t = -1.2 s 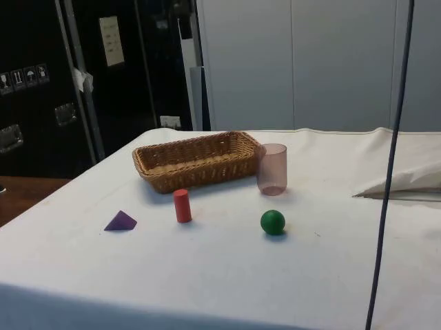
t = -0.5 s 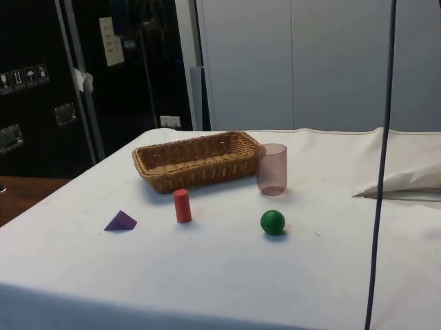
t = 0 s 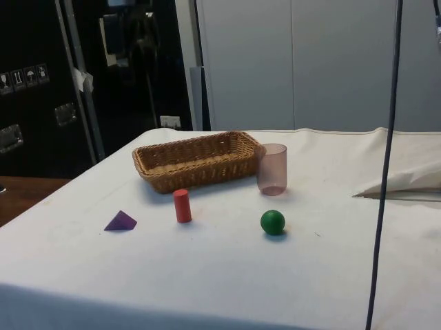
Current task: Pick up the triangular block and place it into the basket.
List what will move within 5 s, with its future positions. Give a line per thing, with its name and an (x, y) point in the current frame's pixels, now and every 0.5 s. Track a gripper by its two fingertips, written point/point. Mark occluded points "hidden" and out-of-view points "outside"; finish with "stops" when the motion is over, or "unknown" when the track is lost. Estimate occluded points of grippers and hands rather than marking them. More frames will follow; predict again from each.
purple triangular block: (121, 222) (121, 222) (121, 222) (121, 222) (121, 222) (121, 222) (121, 222) (121, 222) (121, 222) (120, 216) (117, 202)
black robot gripper: (127, 84)/(149, 69) (126, 110)/(145, 93) (118, 135)/(139, 118) (111, 161)/(133, 143) (103, 187)/(127, 168) (100, 206)/(123, 185) (102, 217)/(125, 195) (106, 224)/(127, 201) (110, 226)/(129, 203) (112, 222)/(129, 202) (111, 208)/(123, 193)

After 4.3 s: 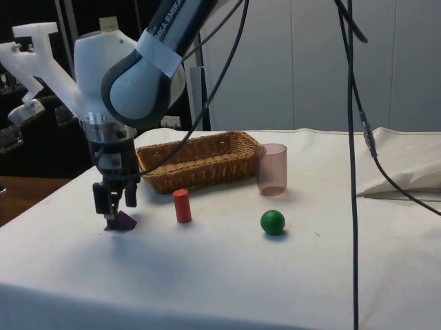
purple triangular block: (121, 222) (118, 208) (115, 193) (111, 168) (120, 151) (137, 146) (155, 147) (172, 146) (186, 153) (185, 159) (184, 166)
black robot gripper: (113, 228)/(131, 206) (112, 214)/(125, 197) (110, 199)/(120, 188) (106, 173)/(115, 164) (115, 156)/(123, 147) (134, 151)/(141, 143) (152, 151)/(158, 143) (170, 151)/(174, 143) (184, 157)/(188, 149) (182, 163)/(190, 151) (181, 168)/(192, 153)

